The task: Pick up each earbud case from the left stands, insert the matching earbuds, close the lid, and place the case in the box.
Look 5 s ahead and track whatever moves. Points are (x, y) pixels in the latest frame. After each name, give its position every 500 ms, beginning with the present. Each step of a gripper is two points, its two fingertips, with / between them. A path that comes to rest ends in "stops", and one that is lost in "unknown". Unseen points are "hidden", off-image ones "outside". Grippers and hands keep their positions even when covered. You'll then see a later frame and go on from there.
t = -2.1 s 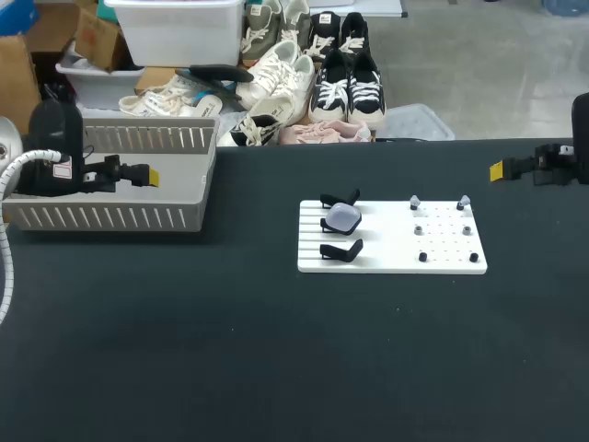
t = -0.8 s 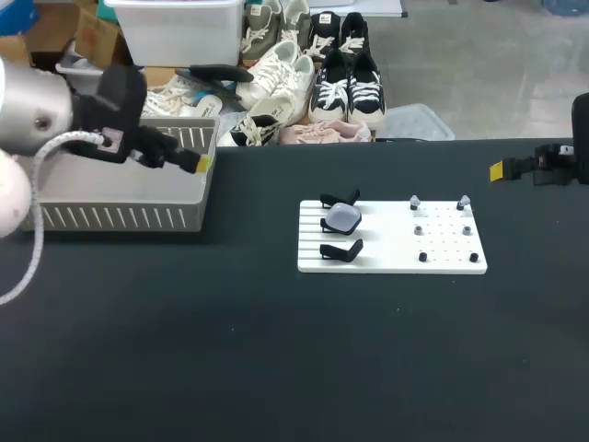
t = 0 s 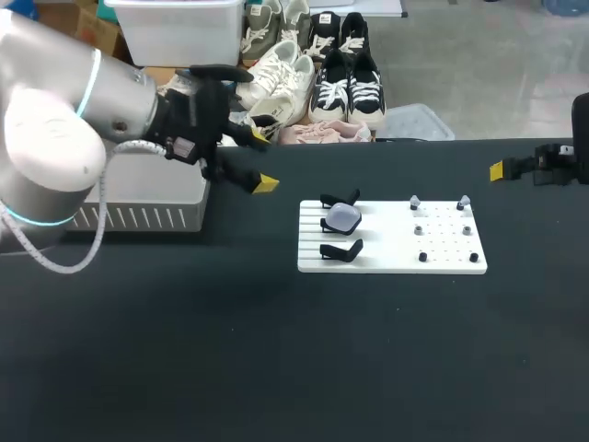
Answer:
lavender earbud case: (342, 217) (342, 217) (342, 217) (342, 217) (342, 217) (342, 217) (342, 216) (341, 208) (340, 200) (339, 189) (339, 172)
robot's left gripper: (264, 146)/(272, 184) (295, 172)/(295, 209) (310, 186)/(309, 222) (318, 197)/(317, 226) (327, 202)/(327, 231) (332, 205)/(334, 231) (334, 209)/(335, 229) (338, 209)/(338, 230) (338, 211)/(338, 221) (334, 184)/(333, 195) (332, 166)/(331, 178)

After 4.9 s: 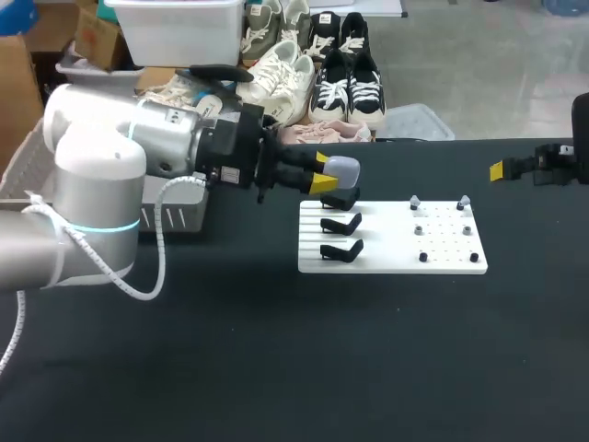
lavender earbud case: (341, 172) (333, 170) (335, 172) (344, 174) (358, 178) (362, 182) stops
robot's left gripper: (336, 170)/(335, 182) (328, 167)/(327, 180) (328, 168)/(327, 180) (345, 168)/(344, 181) (353, 175)/(353, 187) (357, 180)/(357, 192) (358, 184)/(357, 196) stops
robot's right gripper: (494, 175)/(534, 178) (494, 175)/(534, 178) (494, 175)/(534, 178) (468, 184)/(507, 176) (444, 199)/(482, 183) (413, 200)/(450, 181) (395, 203)/(432, 183) (384, 205)/(421, 183) (373, 198)/(412, 177) (370, 193)/(409, 174) (370, 191)/(410, 173)

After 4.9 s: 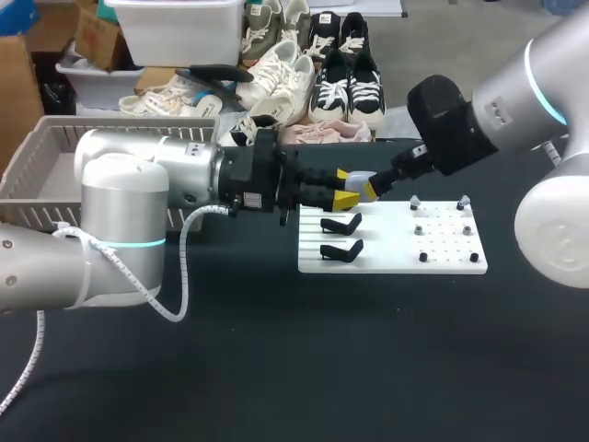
robot's right gripper: (370, 191)/(410, 173) (369, 183)/(410, 164) (387, 163)/(427, 136) (437, 180)/(484, 150) (448, 191)/(496, 163) (450, 194)/(487, 177) (460, 202)/(484, 191) (460, 207)/(482, 197) (460, 206)/(480, 197) (461, 207)/(479, 199) (463, 206)/(475, 201)

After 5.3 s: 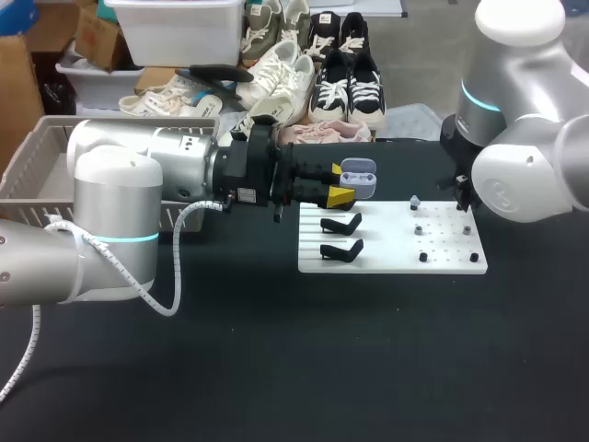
lavender earbud: hidden hidden hidden hidden hidden hidden hidden (437, 223) (412, 201) (388, 178) (374, 170)
robot's right gripper: (466, 206)/(473, 203) (466, 199)/(473, 196) (466, 193)/(474, 189) (458, 216)/(466, 213) (453, 224)/(461, 221) (444, 230)/(454, 230) (439, 235)/(449, 236) (438, 232)/(448, 233) (418, 203)/(428, 206) (381, 175)/(390, 177) (377, 171)/(386, 172)

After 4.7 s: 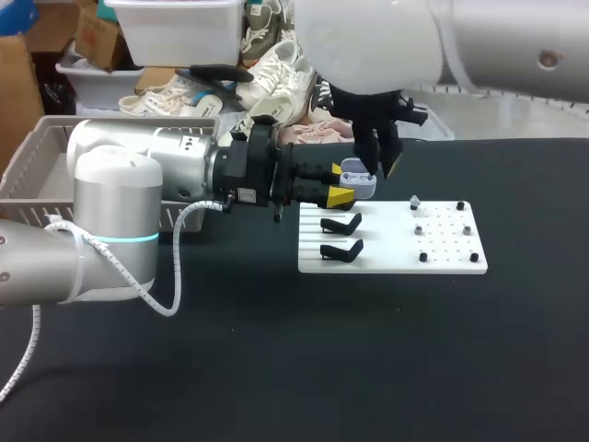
lavender earbud: (378, 169) (372, 171) (363, 168) (362, 170) (363, 175) stops
robot's right gripper: (379, 172)/(388, 175) (373, 172)/(382, 174) (365, 163)/(373, 166) (362, 169)/(370, 173) (363, 173)/(370, 177) (363, 174)/(371, 178) (364, 175)/(372, 179) (362, 176)/(370, 179) (357, 178)/(372, 185) (360, 155)/(397, 174) (417, 155)/(458, 175)

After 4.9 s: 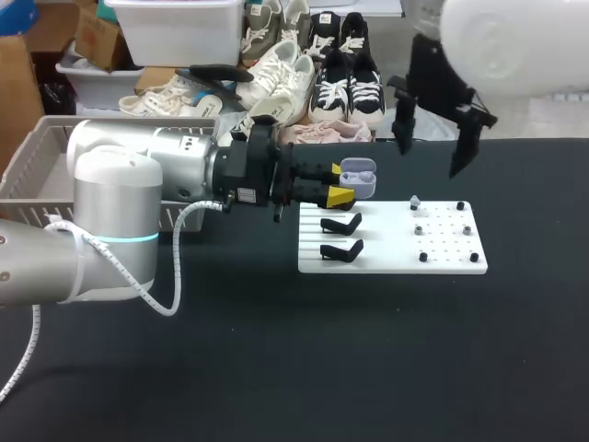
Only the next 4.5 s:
robot's right gripper: (404, 152)/(450, 175) (429, 159)/(467, 173) (422, 172)/(469, 185) (412, 187)/(446, 201) (406, 196)/(430, 206) (406, 200)/(427, 209) (406, 201)/(422, 208) (409, 201)/(422, 206) stops

